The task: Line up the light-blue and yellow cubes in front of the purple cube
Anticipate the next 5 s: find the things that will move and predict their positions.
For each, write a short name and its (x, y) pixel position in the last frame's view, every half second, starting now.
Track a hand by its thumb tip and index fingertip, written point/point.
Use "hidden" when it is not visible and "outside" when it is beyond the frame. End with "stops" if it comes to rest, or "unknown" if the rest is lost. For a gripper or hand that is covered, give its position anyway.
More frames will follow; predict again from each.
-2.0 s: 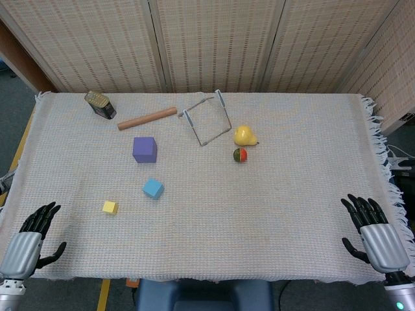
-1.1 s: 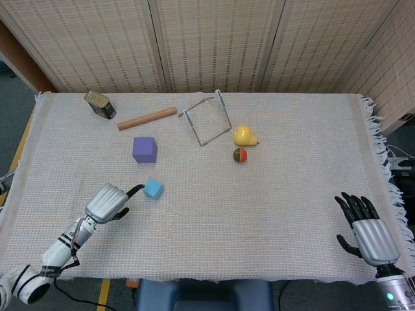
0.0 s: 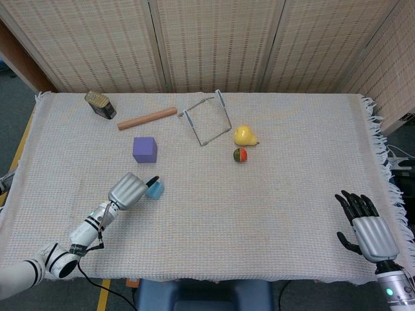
light-blue cube: (153, 189) (153, 189) (149, 187) (144, 178) (142, 174) (142, 172) (141, 172) (141, 172) (141, 172) (141, 172) (142, 168)
left robot hand: (143, 194)/(159, 177) (144, 196)/(158, 179) (139, 191)/(150, 174) (135, 184)/(144, 166) (134, 180)/(141, 161) (136, 179)/(143, 159) (136, 179)/(143, 159) (135, 182)/(143, 160) (133, 200)/(145, 181) (131, 201)/(143, 179) (131, 197)/(142, 175)

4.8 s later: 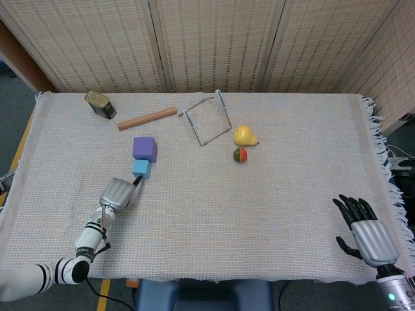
yellow cube: hidden hidden hidden hidden hidden (111, 208) (111, 209) (120, 200) (135, 189) (140, 187) (142, 185)
left robot hand: (130, 198)/(142, 176) (131, 195)/(143, 173) (132, 195)/(143, 172) (134, 200)/(146, 175) (114, 220)/(128, 194) (110, 218)/(121, 198) (109, 215)/(116, 198) (117, 206)/(124, 190) (133, 196)/(140, 179) (139, 193)/(146, 176) (142, 192)/(148, 174)

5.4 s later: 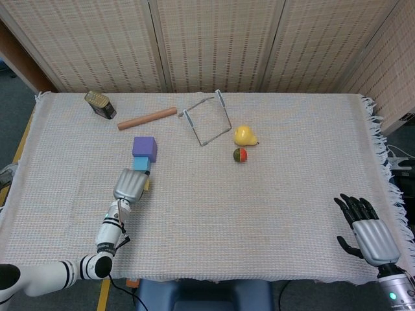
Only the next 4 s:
left robot hand: (143, 191)/(149, 173) (144, 192)/(151, 172) (140, 209)/(149, 193) (137, 212)/(147, 194) (135, 211)/(145, 191) (135, 209)/(144, 188) (135, 206)/(144, 185) stops

